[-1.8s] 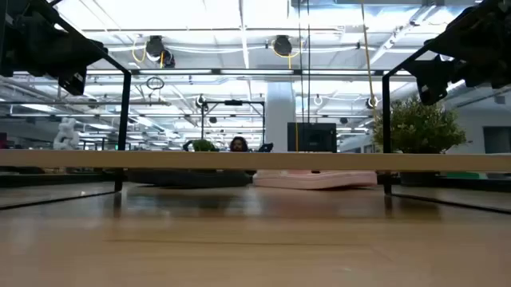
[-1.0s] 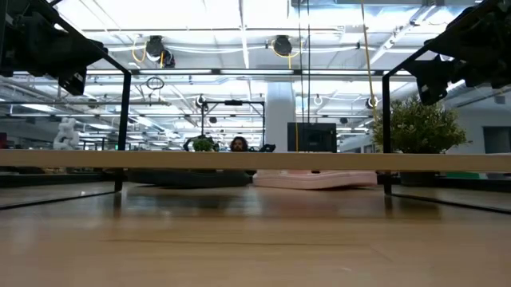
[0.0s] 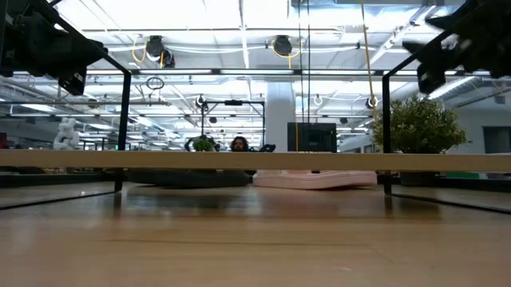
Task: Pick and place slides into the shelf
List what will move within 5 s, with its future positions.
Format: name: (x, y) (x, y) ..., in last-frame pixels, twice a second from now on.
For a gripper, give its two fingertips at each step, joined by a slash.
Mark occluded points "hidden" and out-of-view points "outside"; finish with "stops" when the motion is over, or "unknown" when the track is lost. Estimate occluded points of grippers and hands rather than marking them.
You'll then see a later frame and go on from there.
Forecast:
robot's left gripper: (107, 51)/(104, 47) (112, 51)/(109, 48) outside outside outside outside outside outside outside outside outside
robot's right gripper: (425, 23)/(405, 45) outside outside outside outside outside outside outside outside outside outside

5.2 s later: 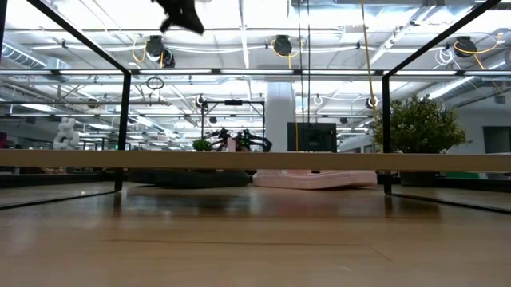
robot's left gripper: (204, 35)/(206, 33) (212, 65)/(213, 63) (202, 112)/(203, 110) (201, 118)/(202, 116) (200, 112)/(201, 110) (185, 126)/(184, 126) (190, 122)/(189, 122) (187, 100)/(187, 100) (191, 120)/(191, 121) stops

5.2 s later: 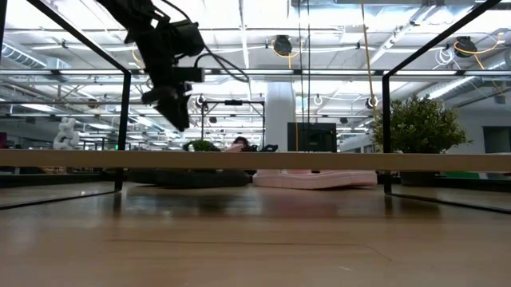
black slide sandal: (165, 171) (165, 171) (165, 171) (165, 171) (165, 171) (165, 171) (165, 171) (168, 166) (183, 120) (195, 74) (202, 45)
robot's left gripper: (188, 128)/(183, 132) (189, 141)/(183, 148) (194, 150)/(186, 158) (195, 154)/(192, 158) (191, 159)/(190, 159) (192, 152)/(189, 157) (192, 152)/(188, 160) (194, 159)/(191, 165) (198, 113)/(198, 113) (197, 43)/(197, 43) (222, 27)/(222, 27)
robot's right gripper: outside outside outside outside outside outside outside outside outside (316, 2)/outside (316, 11)/(326, 3)

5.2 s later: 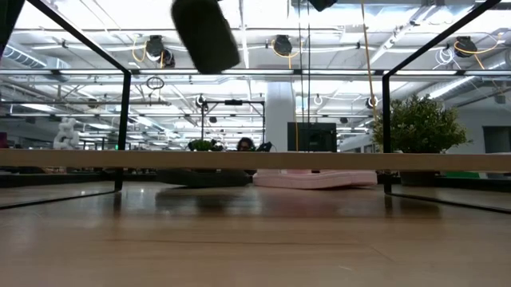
black slide sandal: (205, 33) (206, 33) (196, 43) (172, 65) (149, 88) (120, 105) (101, 110) (103, 110) (96, 115) (85, 123) (81, 124)
wooden shelf with black metal frame: (255, 151) (255, 151) (255, 151) (255, 151) (255, 151) (249, 151) (240, 151) (240, 151) (234, 151) (225, 151) (221, 151)
robot's left gripper: (215, 33)/(215, 33) (215, 35)/(215, 35) (190, 40)/(190, 40) (168, 69)/(168, 69) (164, 95)/(164, 95) (153, 107)/(153, 107) (145, 110)/(145, 110) (146, 108)/(146, 108) (139, 114)/(138, 114) (129, 115)/(127, 120) (128, 110)/(127, 117)
robot's right gripper: (322, 10)/(332, 2) (336, 2)/outside (337, 3)/outside (337, 3)/outside (337, 3)/outside (337, 4)/outside (337, 6)/outside stops

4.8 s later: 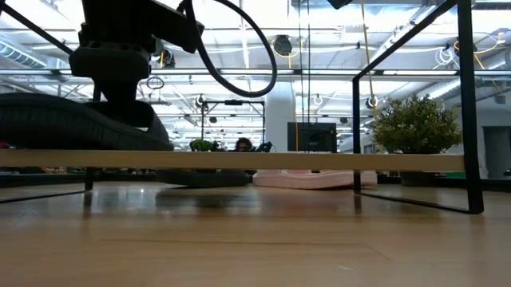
robot's left gripper: (127, 113)/(126, 120) (129, 106)/(130, 115) (139, 98)/(141, 105) (189, 50)/(195, 52) outside outside outside (176, 9)/(177, 2) (198, 53)/(198, 42) (155, 81)/(154, 67) (138, 88)/(135, 73)
robot's right gripper: (337, 9)/(347, 1) (338, 11)/(347, 3) (337, 11)/(347, 3) (337, 10)/(347, 2) outside outside outside outside outside outside outside

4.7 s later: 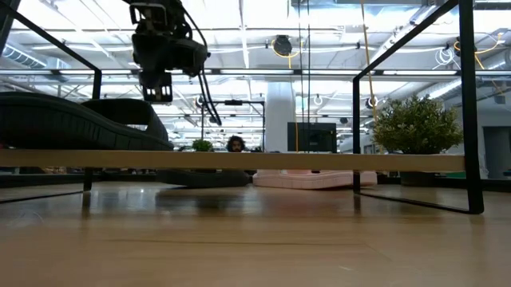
robot's left gripper: (149, 85)/(147, 70) (143, 90)/(139, 75) (142, 87)/(136, 71) (145, 102)/(140, 88) (141, 106)/(137, 93) (148, 101)/(141, 87) (150, 107)/(144, 92) (150, 110)/(144, 95) (146, 119)/(140, 102) (149, 122)/(145, 107) (141, 127)/(136, 111)

